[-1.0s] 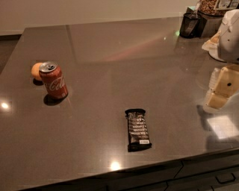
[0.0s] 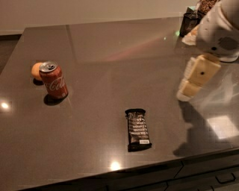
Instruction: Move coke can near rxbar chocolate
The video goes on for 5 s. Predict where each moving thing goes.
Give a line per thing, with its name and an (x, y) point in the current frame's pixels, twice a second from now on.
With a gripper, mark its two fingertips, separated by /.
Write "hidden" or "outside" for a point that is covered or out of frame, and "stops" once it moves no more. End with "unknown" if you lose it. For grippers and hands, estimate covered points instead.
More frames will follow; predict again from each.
red coke can: (54, 81) (54, 81) (54, 81) (54, 81) (54, 81) (54, 81) (54, 81) (53, 81) (53, 82) (66, 79) (80, 76)
robot gripper: (181, 98)/(191, 61) (148, 90)/(159, 55) (111, 87)/(125, 52) (81, 86)/(97, 51) (55, 88)/(71, 52) (47, 92)/(63, 55) (41, 95)/(58, 58) (41, 93)/(55, 63) (43, 84)/(52, 69) (58, 82)/(66, 65) (74, 79)/(80, 62)

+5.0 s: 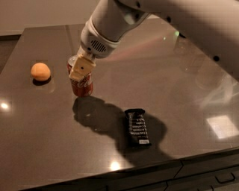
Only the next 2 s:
red coke can: (80, 76) (96, 80) (105, 84) (115, 86) (121, 87)
robot gripper: (74, 79)/(80, 62) (91, 83)/(96, 66) (101, 88)/(105, 71) (111, 90)/(115, 72) (118, 93)/(123, 73)

